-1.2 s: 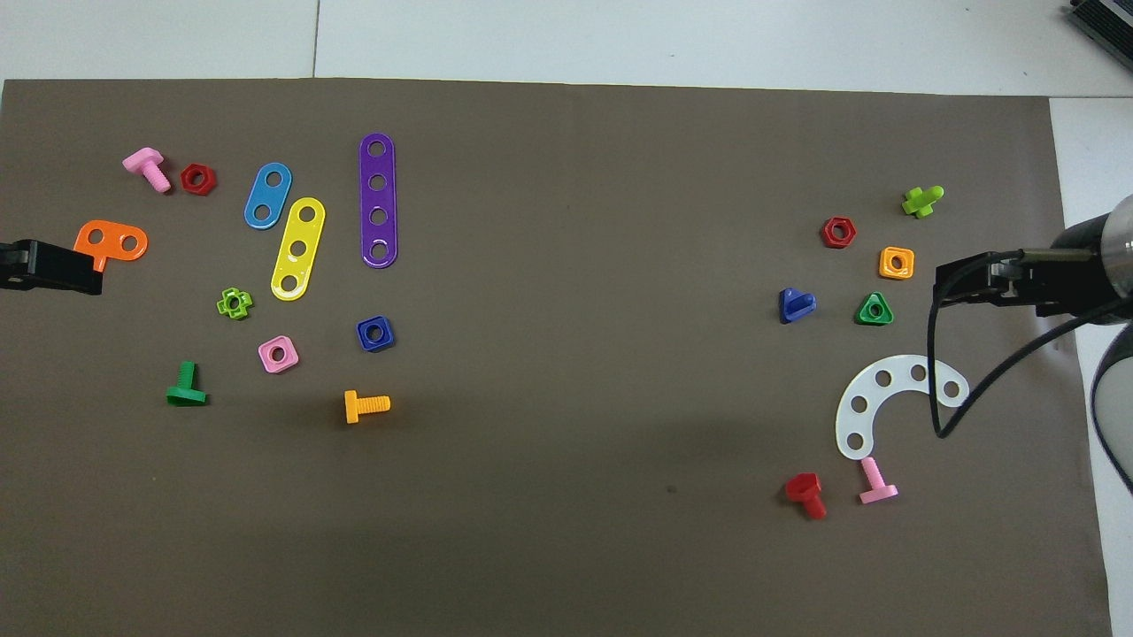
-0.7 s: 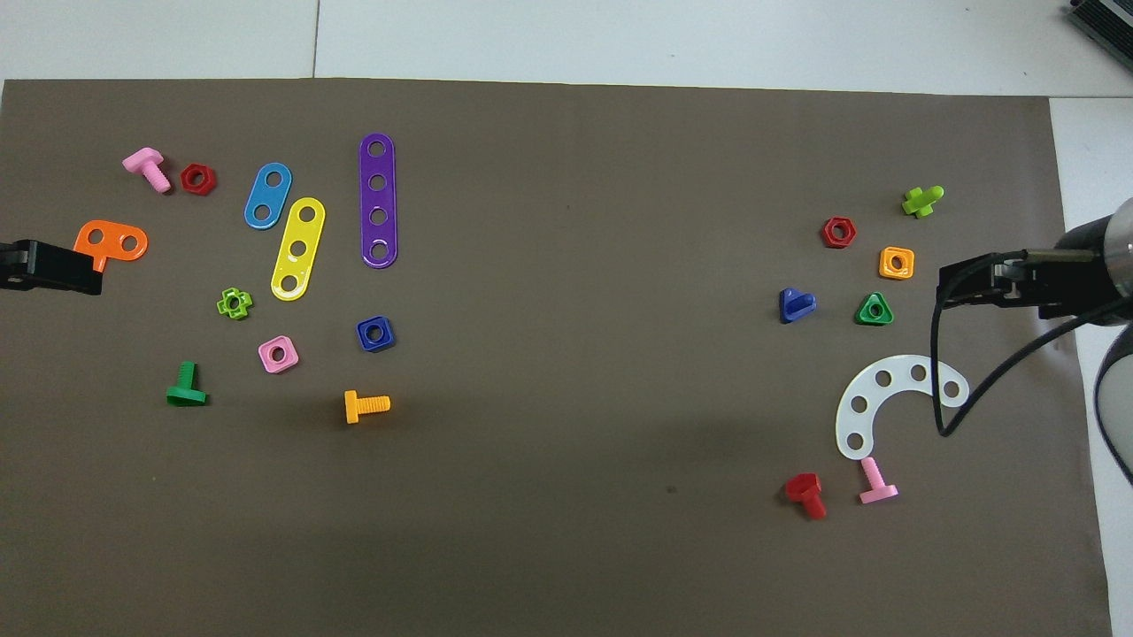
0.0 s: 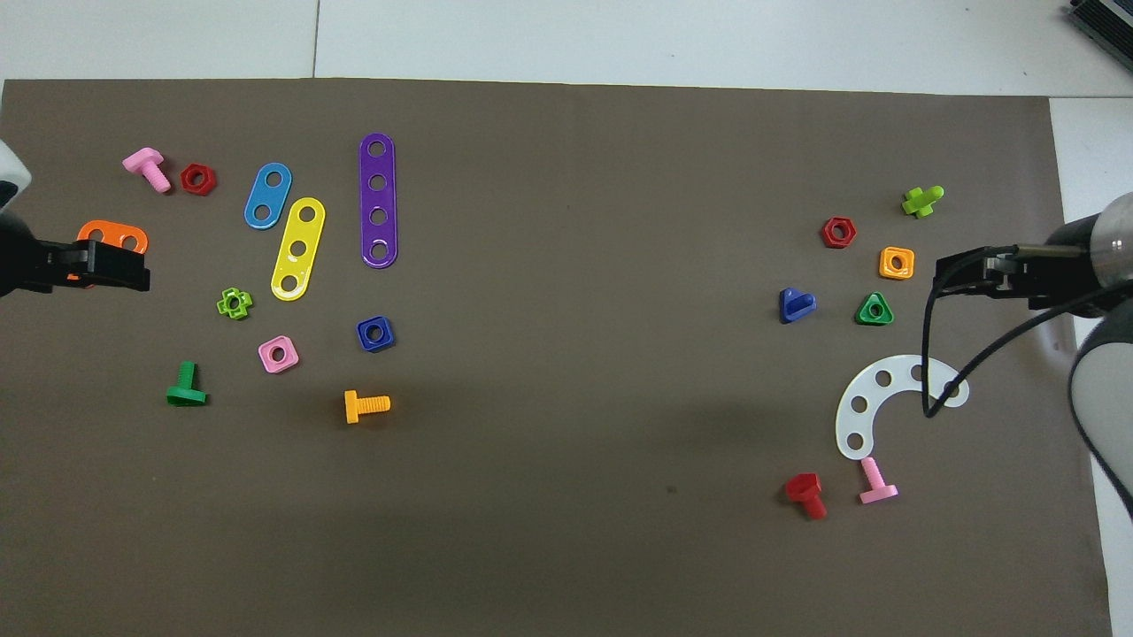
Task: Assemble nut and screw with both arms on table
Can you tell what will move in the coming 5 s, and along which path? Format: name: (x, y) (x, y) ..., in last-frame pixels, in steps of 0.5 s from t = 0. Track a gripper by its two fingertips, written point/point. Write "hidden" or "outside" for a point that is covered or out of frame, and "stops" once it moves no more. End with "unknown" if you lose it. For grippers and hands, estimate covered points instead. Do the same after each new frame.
blue square nut: (375, 333) (375, 333) (375, 333) (375, 333) (374, 334) (362, 316) (346, 284) (330, 248) (385, 256) (462, 267) (539, 308)
blue triangular-head screw: (797, 304) (797, 304) (797, 304) (797, 304) (797, 304) (793, 306) (718, 317) (607, 334) hidden (566, 350) (566, 350)
robot's left gripper: (135, 277)/(42, 279) (293, 273)/(217, 291) (369, 300)/(309, 321) (393, 316)/(344, 334) (386, 322)/(355, 333) (375, 312)/(344, 322) (351, 260)/(319, 273) (345, 229)/(314, 246) (398, 240)/(366, 255) (473, 248)/(442, 263) (557, 296)/(527, 308)
robot's right gripper: (1032, 298)/(941, 288) (945, 282)/(872, 276) (867, 289)/(809, 288) (842, 297)/(795, 298) (816, 298)/(778, 300) (805, 300)/(792, 301) (743, 299)/(730, 299) (615, 327)/(602, 326) (576, 348)/(562, 346) (629, 320)/(567, 306) (787, 266)/(714, 245)

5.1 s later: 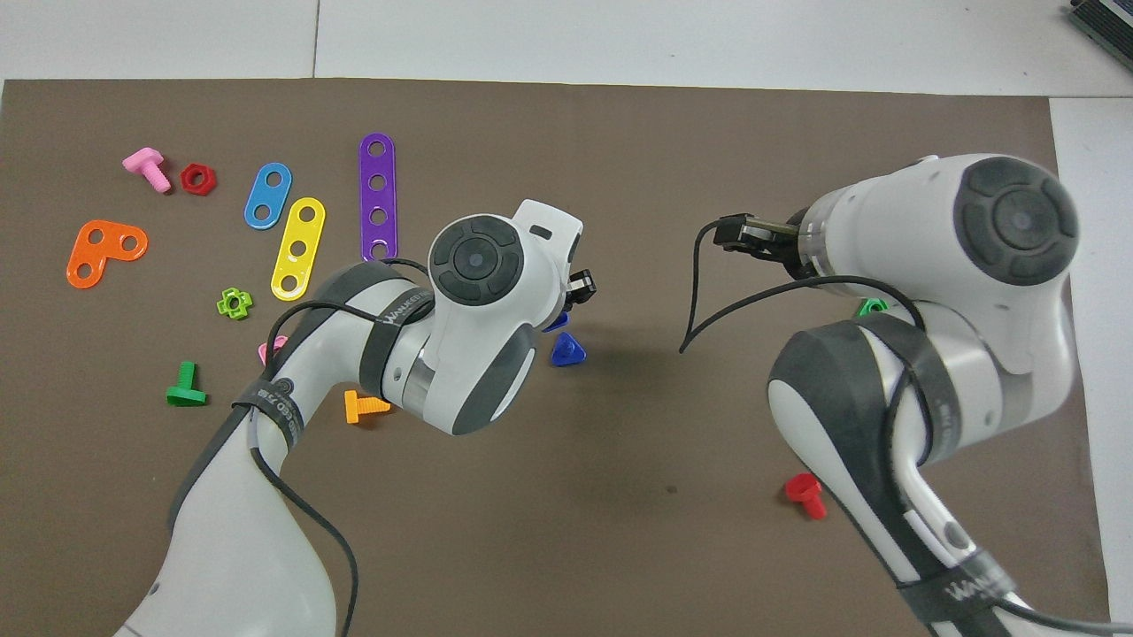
blue square nut: (551, 315) hidden hidden hidden hidden hidden hidden hidden (565, 357) stops
robot's left gripper: (564, 302)/(534, 314) (592, 341)/(562, 350) (589, 342)/(559, 352) (584, 338)/(554, 348) (585, 337)/(555, 347) (587, 331)/(556, 342) (581, 334)/(552, 345) (578, 349)/(550, 359) (584, 319)/(526, 340) (435, 236)/(363, 261) (222, 271)/(138, 284)
robot's right gripper: (810, 265)/(736, 244) (951, 262)/(863, 248) (975, 265)/(882, 259) (971, 264)/(879, 259) (974, 262)/(882, 256) (987, 268)/(894, 260) (982, 279)/(890, 272) stops

